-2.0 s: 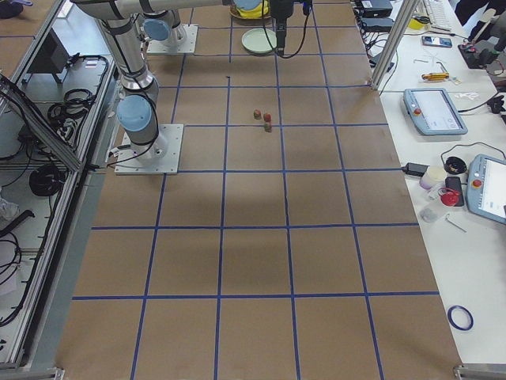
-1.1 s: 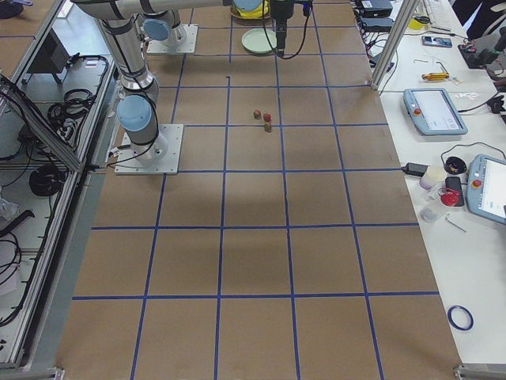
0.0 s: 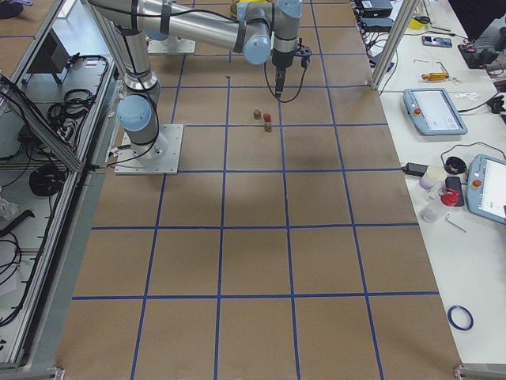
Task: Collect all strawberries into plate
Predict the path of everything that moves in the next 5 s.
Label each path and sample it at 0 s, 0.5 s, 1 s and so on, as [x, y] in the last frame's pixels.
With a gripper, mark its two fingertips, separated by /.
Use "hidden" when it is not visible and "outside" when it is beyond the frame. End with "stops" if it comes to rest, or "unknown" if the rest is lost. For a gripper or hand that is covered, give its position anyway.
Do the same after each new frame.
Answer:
dark red-green strawberry: [267, 127] [267, 127] [267, 127] [267, 127] [268, 127] [268, 127] [270, 124] [276, 104] [282, 84] [278, 72] [272, 71]
robot's right gripper: [279, 81]/[278, 96] [275, 105]/[272, 120] [270, 112]/[269, 127] [270, 118]/[269, 131] [270, 120]/[270, 133] [269, 125]/[269, 132] [271, 125]/[270, 131] [283, 115]/[283, 121] [286, 84]/[286, 89] [277, 65]/[277, 70] [272, 68]/[272, 73]

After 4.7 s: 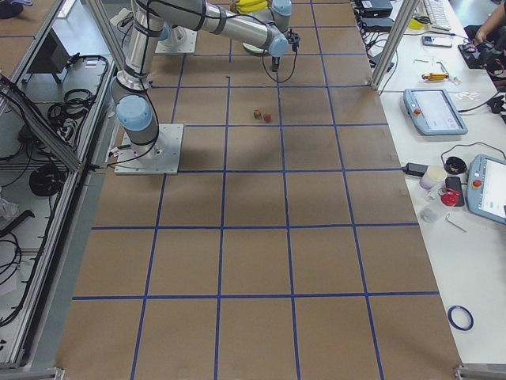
bright red strawberry: [267, 117] [267, 117] [267, 117] [267, 117] [267, 117] [267, 117] [268, 117] [268, 117] [263, 100] [257, 82] [253, 75]
robot's right gripper: [274, 66]/[274, 71] [270, 68]/[270, 73] [268, 63]/[268, 76] [271, 89]/[270, 103] [266, 105]/[266, 118] [265, 112]/[264, 122] [266, 114]/[265, 124] [268, 116]/[268, 121] [276, 97]/[275, 102] [261, 71]/[261, 76] [251, 72]/[251, 77]

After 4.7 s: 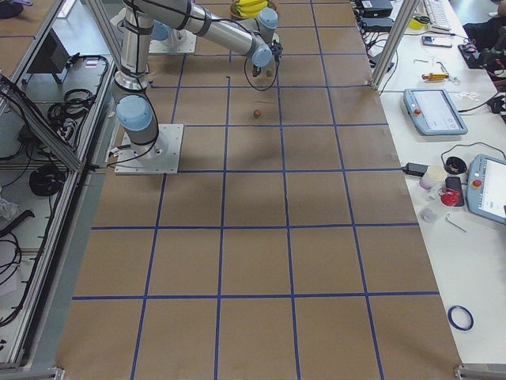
red strawberry with green top: [257, 114] [257, 114] [257, 114] [257, 114] [257, 114] [258, 113] [261, 108] [265, 103] [266, 96] [261, 80] [256, 64]
robot's right gripper: [255, 70]/[255, 75] [251, 71]/[251, 81] [256, 73]/[256, 86] [270, 84]/[269, 98] [261, 100]/[261, 113] [257, 105]/[257, 117] [255, 109]/[255, 117] [261, 108]/[261, 112] [269, 91]/[269, 96] [266, 60]/[264, 65] [257, 60]/[256, 65]

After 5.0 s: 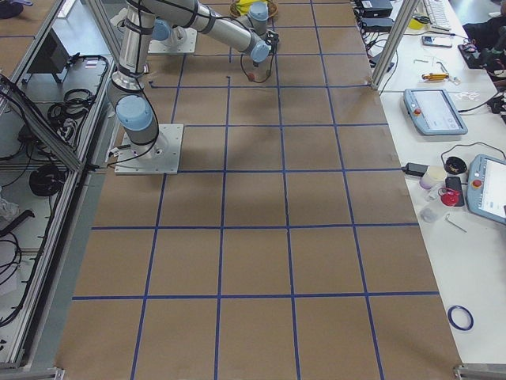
robot's right gripper: [257, 60]/[256, 66] [256, 58]/[254, 69] [263, 56]/[259, 70] [272, 52]/[267, 66] [275, 44]/[270, 58] [278, 45]/[276, 60] [281, 46]/[280, 60] [279, 45]/[280, 60] stops

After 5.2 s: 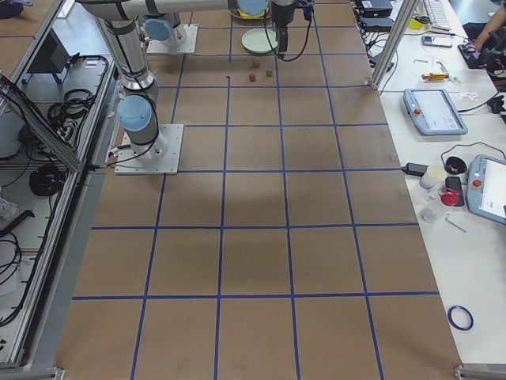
red strawberry with green top: [256, 63] [256, 63] [256, 63] [256, 63] [256, 63] [256, 63] [258, 57] [262, 41] [259, 39] [254, 41] [248, 43]
robot's left gripper: outside outside/[268, 9] [266, 25]/[266, 35] [258, 48]/[258, 59] [256, 57]/[255, 67] [255, 62]/[255, 67] [262, 53]/[262, 57] [264, 36]/[264, 40] [261, 35]/[260, 39] [266, 33]/[266, 44] [276, 48]/[278, 58]

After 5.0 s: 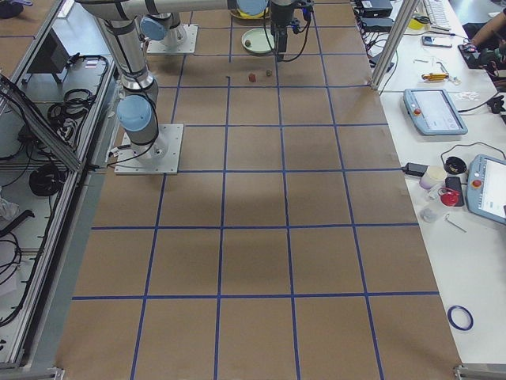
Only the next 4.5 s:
dark red-green strawberry: [269, 73] [269, 73] [269, 69] [270, 64] [268, 58] [262, 52] [256, 46] [254, 44] [254, 44] hidden
robot's left gripper: [276, 49]/[279, 59] [275, 65]/[277, 75] [270, 70]/[272, 77] [269, 69]/[270, 74] [269, 47]/[269, 52] [260, 38]/[260, 43] [262, 39]/[263, 50] [261, 54]/[263, 66] [255, 66]/[258, 78] [254, 71]/[256, 82]

